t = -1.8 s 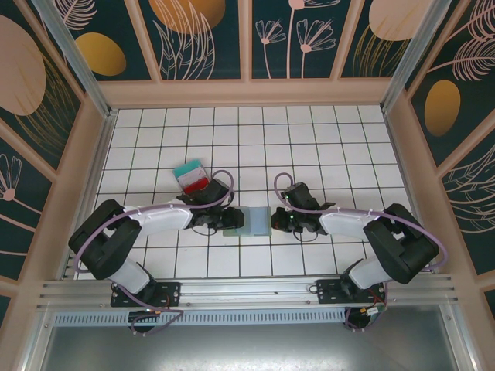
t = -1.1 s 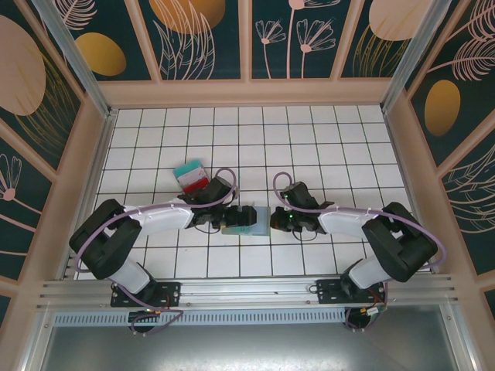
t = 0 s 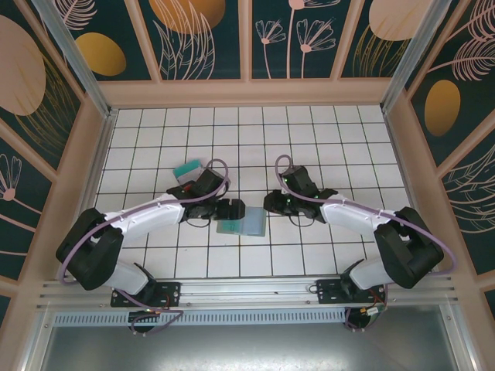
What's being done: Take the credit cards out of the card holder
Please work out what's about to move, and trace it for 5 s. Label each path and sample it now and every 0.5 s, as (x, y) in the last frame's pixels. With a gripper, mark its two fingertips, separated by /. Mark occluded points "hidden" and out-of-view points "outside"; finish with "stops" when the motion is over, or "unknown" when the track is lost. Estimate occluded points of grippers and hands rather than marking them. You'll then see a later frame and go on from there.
robot's left gripper: (221, 211)/(242, 211) (224, 214)/(227, 214) (221, 219)/(222, 219) (223, 219)/(224, 219) stops
robot's right gripper: (264, 203)/(268, 203) (248, 208)/(250, 208) (238, 212)/(240, 212) (238, 217)/(241, 218) (240, 219)/(242, 220) (237, 219)/(240, 220) (239, 220)/(239, 220) (242, 220)/(242, 220) stops

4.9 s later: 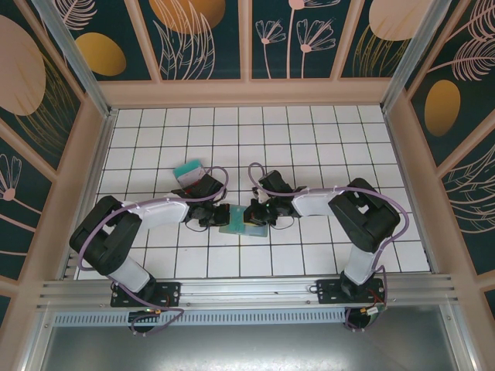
teal credit card: (237, 219) (238, 219) (239, 220) (239, 220) (240, 220) (247, 220) (258, 217) (260, 205) (254, 190) (253, 183) (244, 176)
robot's left gripper: (227, 220)/(227, 220) (227, 220)/(228, 220) (227, 220)/(228, 220) (227, 219)/(228, 219) (226, 219)/(226, 219) (226, 219)/(226, 219) (226, 219)/(227, 219) (229, 201)/(239, 199) (242, 185)/(247, 181) (246, 182)/(246, 181) (241, 176)/(241, 176)
robot's right gripper: (242, 220)/(243, 220) (243, 220)/(243, 220) (244, 220)/(246, 221) (245, 221)/(245, 221) (245, 221)/(245, 221) (252, 221)/(252, 221) (264, 217)/(264, 217) (265, 205)/(265, 205) (260, 188)/(260, 188) (261, 187)/(261, 187) (257, 188)/(266, 190)

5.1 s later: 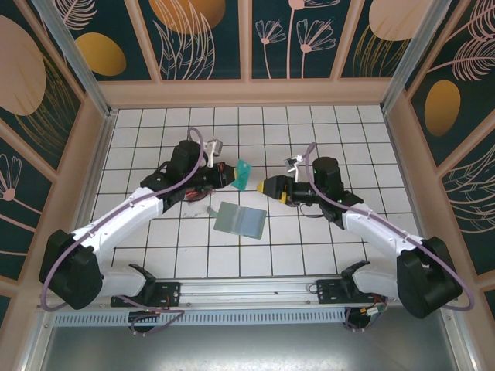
teal credit card: (241, 175) hidden hidden hidden hidden hidden hidden (187, 168) stops
robot's left gripper: (235, 172)/(236, 172) (204, 161)/(204, 161) (189, 163)/(190, 163) (189, 165)/(189, 165) (189, 167)/(190, 168) (179, 157)/(189, 167) (172, 141)/(194, 157) (150, 145)/(182, 142) (124, 176)/(151, 162) (117, 182)/(141, 167) (125, 175)/(152, 165)
robot's right gripper: (258, 188)/(268, 190) (263, 184)/(275, 182) (266, 187)/(280, 181) (266, 187)/(281, 180) (267, 186)/(281, 181) (267, 186)/(281, 181) (270, 182)/(287, 178) (295, 165)/(319, 168) (326, 160)/(354, 167) (343, 159)/(370, 167) (336, 169)/(362, 172)

